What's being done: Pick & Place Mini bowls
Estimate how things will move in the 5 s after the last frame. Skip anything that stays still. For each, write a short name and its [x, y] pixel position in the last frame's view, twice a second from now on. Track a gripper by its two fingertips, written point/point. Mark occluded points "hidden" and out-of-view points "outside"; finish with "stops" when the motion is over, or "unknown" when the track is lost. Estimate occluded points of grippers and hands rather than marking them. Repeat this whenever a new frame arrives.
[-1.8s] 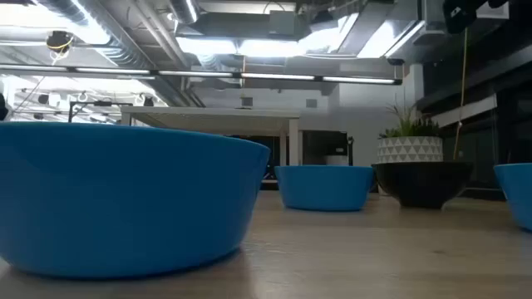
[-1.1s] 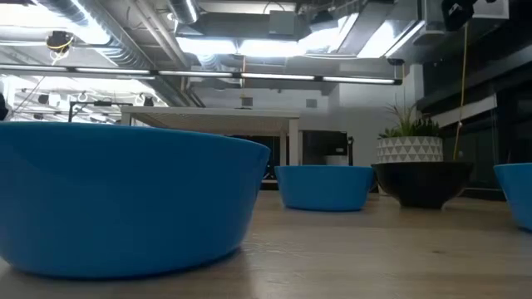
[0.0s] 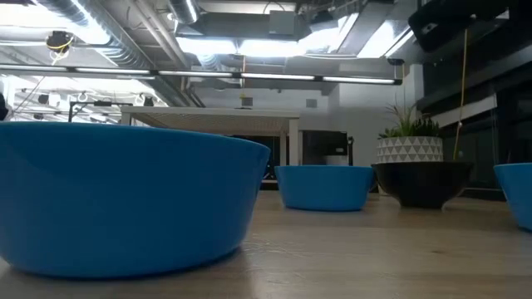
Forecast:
small blue bowl: [522, 196] [522, 196] [522, 196] [522, 196] [522, 196] [522, 196] [520, 195] [512, 188] [476, 80] [348, 15] [328, 4]
robot's right gripper: [432, 13]/[424, 20] [470, 51]/[458, 61] outside/[519, 33] outside outside outside outside outside outside outside outside

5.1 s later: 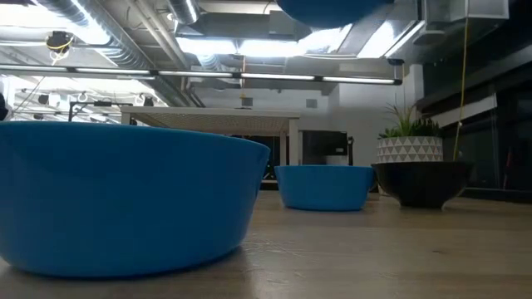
small blue bowl: [329, 5] hidden hidden hidden hidden hidden hidden hidden [243, 4] [227, 26] [215, 31]
robot's left gripper: outside outside outside outside outside outside outside outside outside [221, 5]/[221, 5] [222, 26]/[222, 26]
robot's right gripper: outside outside outside outside outside outside outside outside outside [282, 46]/[283, 51] [286, 57]/[288, 63]

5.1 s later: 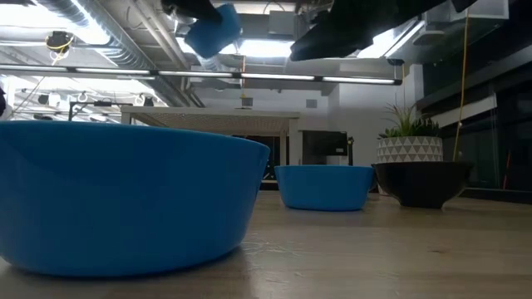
small blue bowl: [213, 31] [207, 40] [198, 62] [186, 85] [180, 97] [178, 104] stops
robot's left gripper: [221, 20]/[221, 20] [218, 26]/[218, 26] [210, 58]/[210, 58] [199, 83]/[199, 83] [192, 99]/[192, 99] [192, 99]/[193, 99] [208, 71]/[210, 69] [229, 12]/[228, 7] outside [194, 15]/[190, 8] [198, 30]/[194, 24]
robot's right gripper: [286, 58]/[288, 63] [288, 61]/[289, 66] [291, 67]/[292, 71] [292, 69]/[293, 72] [292, 69]/[292, 72] [292, 69]/[292, 72] [291, 68]/[292, 72] [290, 56]/[290, 66] outside/[301, 2] [357, 11]/[325, 33] [318, 103]/[302, 108]

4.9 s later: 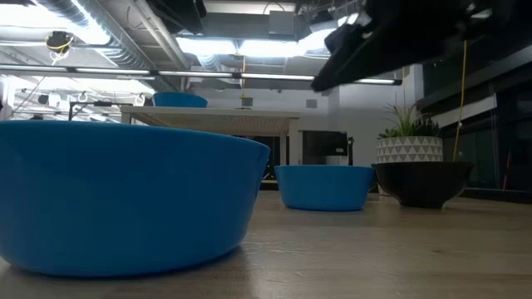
small blue bowl: [324, 188] [324, 188] [324, 188] [324, 188] [325, 187] [323, 164] [316, 114] [308, 53] [310, 43] [305, 33] [274, 66]
robot's left gripper: [198, 30]/[194, 24] [198, 30]/[194, 24] [195, 32]/[192, 26] [197, 33]/[194, 28] [210, 40]/[208, 37] [216, 52]/[214, 49] [231, 28]/[226, 26] [249, 15]/[232, 6] [249, 1]/outside [242, 10]/[226, 3] outside
robot's right gripper: [324, 88]/[305, 95] [313, 152]/[300, 152] [324, 174]/[314, 175] [339, 185]/[328, 185] [335, 185]/[331, 184] [332, 173]/[332, 173] [342, 81]/[341, 81] [355, 7]/[354, 7] [357, 4]/[356, 4] outside outside

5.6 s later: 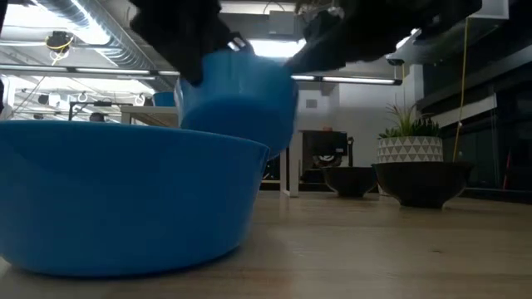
small blue bowl: [237, 106] [231, 54] [227, 25] [213, 9] [199, 10] [190, 30] [182, 54] [181, 66] [182, 75] [182, 82] [181, 89]
robot's left gripper: [198, 82]/[197, 82] [200, 35]/[200, 34] [214, 5]/[214, 5] [214, 2]/[214, 2] outside [201, 27]/[201, 27] [193, 50]/[193, 50] [200, 62]/[200, 62] [194, 72]/[194, 72] [194, 73]/[194, 73] [190, 92]/[190, 92]
robot's right gripper: [291, 68]/[279, 74] [297, 87]/[286, 91] [304, 98]/[293, 101] [304, 99]/[293, 102] [304, 99]/[292, 102] [304, 99]/[292, 102] [304, 99]/[292, 102] [305, 101]/[294, 103] [309, 106]/[297, 108] stops

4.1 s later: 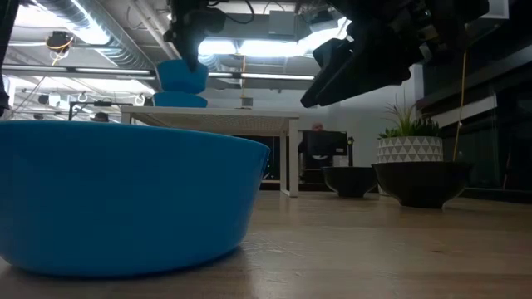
small blue bowl: [182, 76] [182, 84] [181, 91] [180, 94] stops
robot's left gripper: [193, 72]/[193, 72] [194, 76]/[194, 76] [191, 92]/[191, 92] [191, 92]/[192, 92] [190, 92]/[192, 92] [202, 76]/[203, 75] [196, 82]/[196, 82] stops

